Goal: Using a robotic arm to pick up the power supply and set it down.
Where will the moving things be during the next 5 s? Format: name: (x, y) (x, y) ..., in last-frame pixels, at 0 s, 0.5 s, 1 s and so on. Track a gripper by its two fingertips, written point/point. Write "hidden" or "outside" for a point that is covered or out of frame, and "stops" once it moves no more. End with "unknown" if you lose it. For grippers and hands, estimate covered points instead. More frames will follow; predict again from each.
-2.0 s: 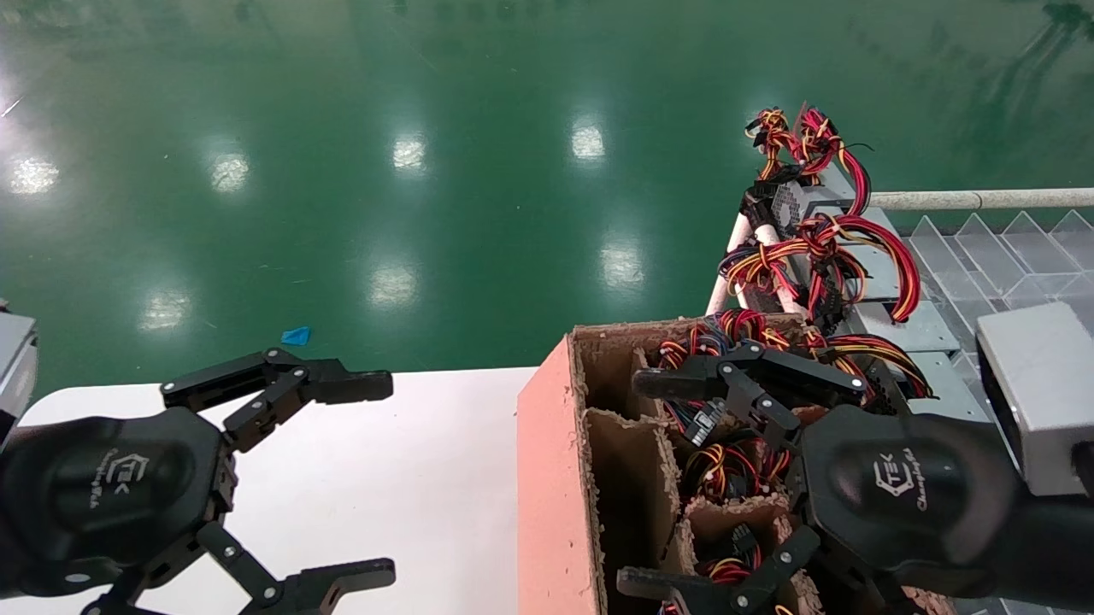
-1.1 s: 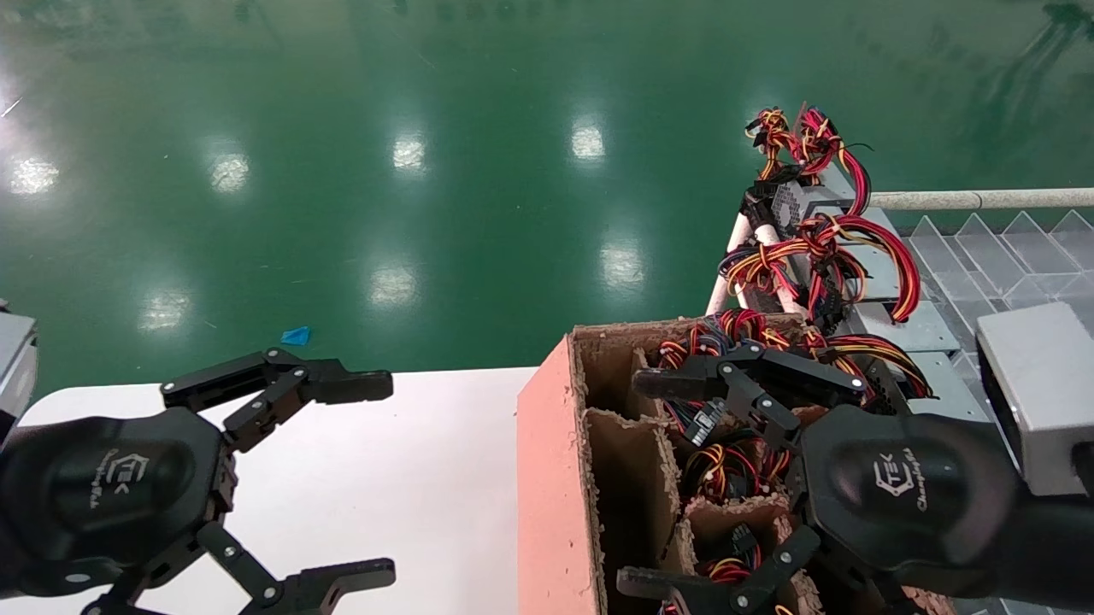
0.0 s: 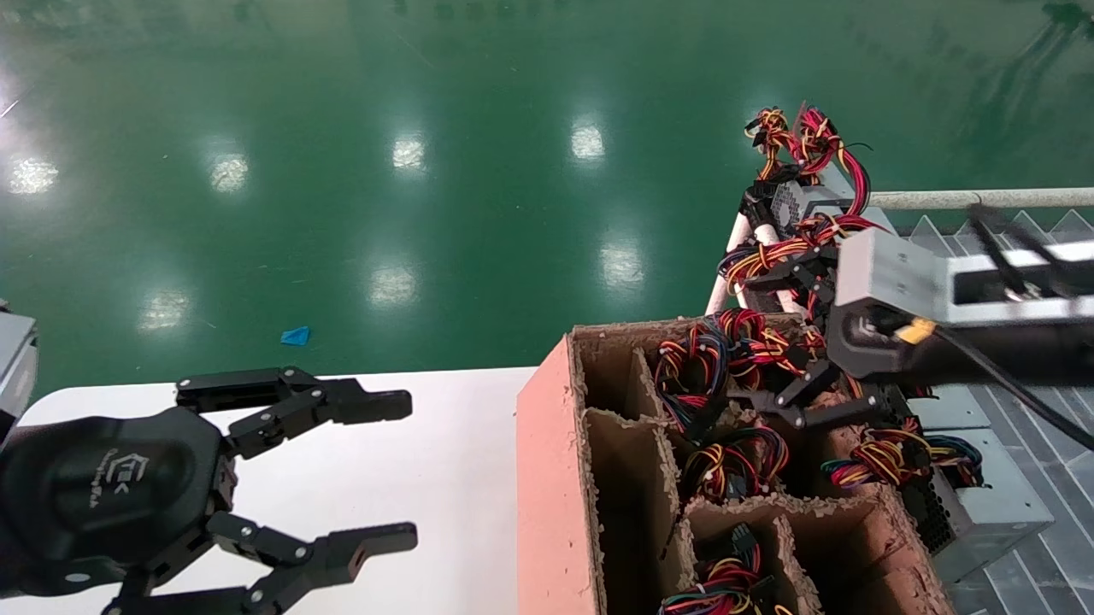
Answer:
grey power supply with cable bundle: (759, 376) (759, 376) (759, 376) (758, 372) (757, 368) (756, 364) (768, 319) (855, 231) (942, 143) (1021, 134) (1033, 211)
robot's left gripper: (405, 548)/(404, 407) (420, 506)/(419, 437) (424, 478)/(423, 462) stops
robot's right gripper: (737, 385)/(752, 300) (742, 348)/(753, 277) (748, 333)/(755, 281) (749, 331)/(751, 309) (749, 317)/(749, 312) (744, 275)/(744, 271) (771, 172)/(772, 167) (823, 1)/outside outside outside outside

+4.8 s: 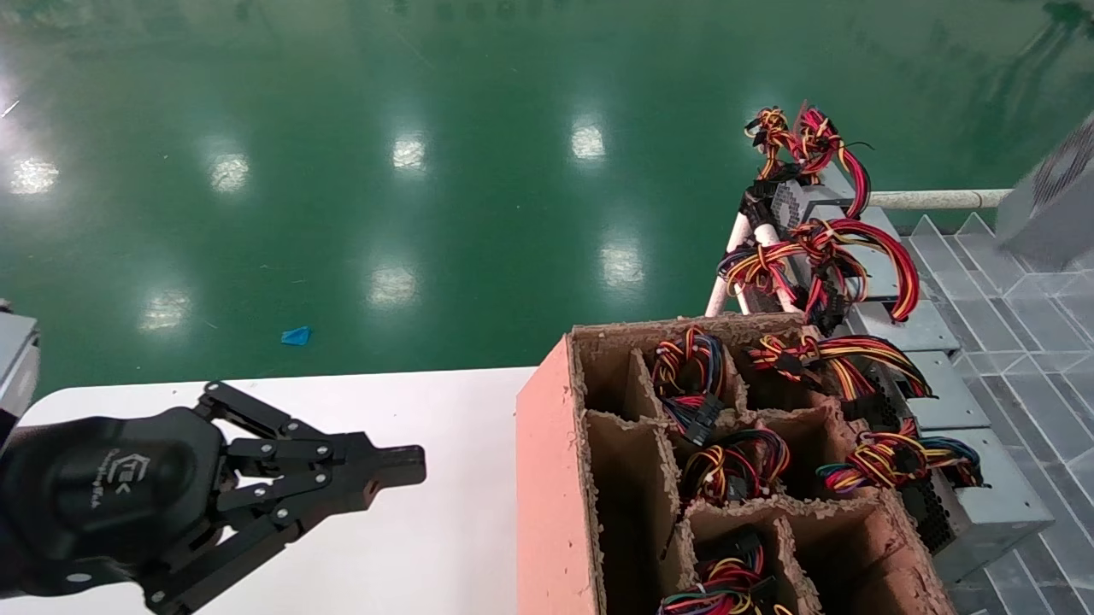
grey power supply with cable bundle: (1060, 198) (993, 231) (962, 183) (930, 179) (899, 174) stops
robot's right gripper: outside outside (1048, 54)/(1052, 50) (980, 49)/(984, 45) (942, 61)/(945, 58) (941, 63)/(945, 60) (939, 64)/(942, 62) (927, 92)/(931, 89) (916, 91)/(924, 86) (914, 71)/(944, 51) (891, 66)/(952, 23)

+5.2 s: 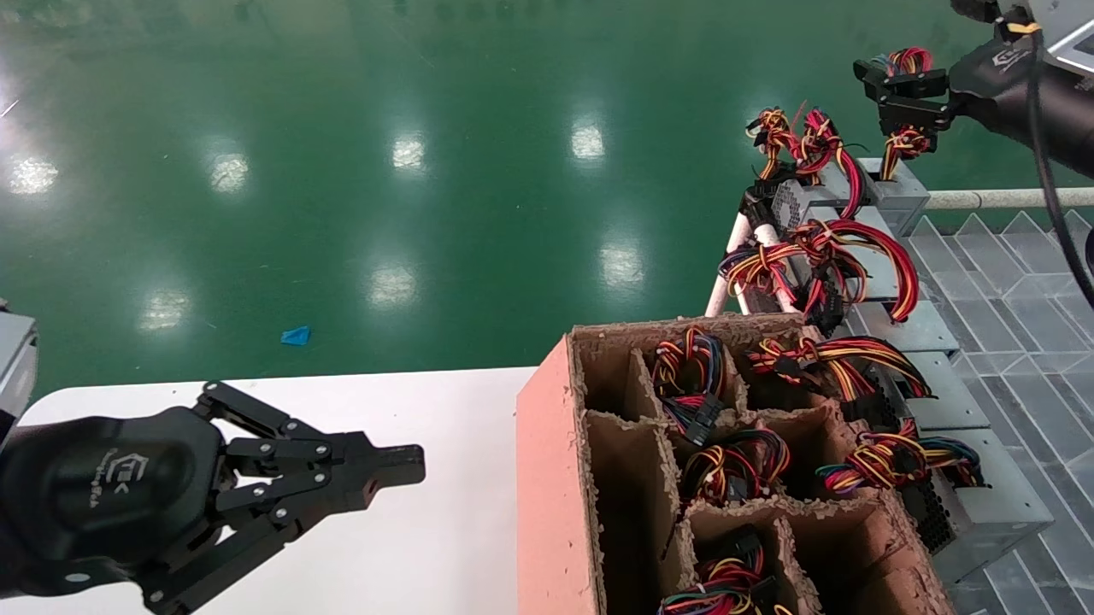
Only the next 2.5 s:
robot's left gripper: (424, 474)/(424, 465) (424, 474)/(424, 465) (424, 483)/(423, 457) (418, 514)/(416, 431) (400, 556)/(400, 400) (390, 572)/(391, 391)
robot's right gripper: (882, 65)/(951, 16) (834, 85)/(907, 27) (757, 171)/(813, 101) (676, 382)/(703, 275) (651, 610)/(652, 441) (652, 578)/(657, 419)

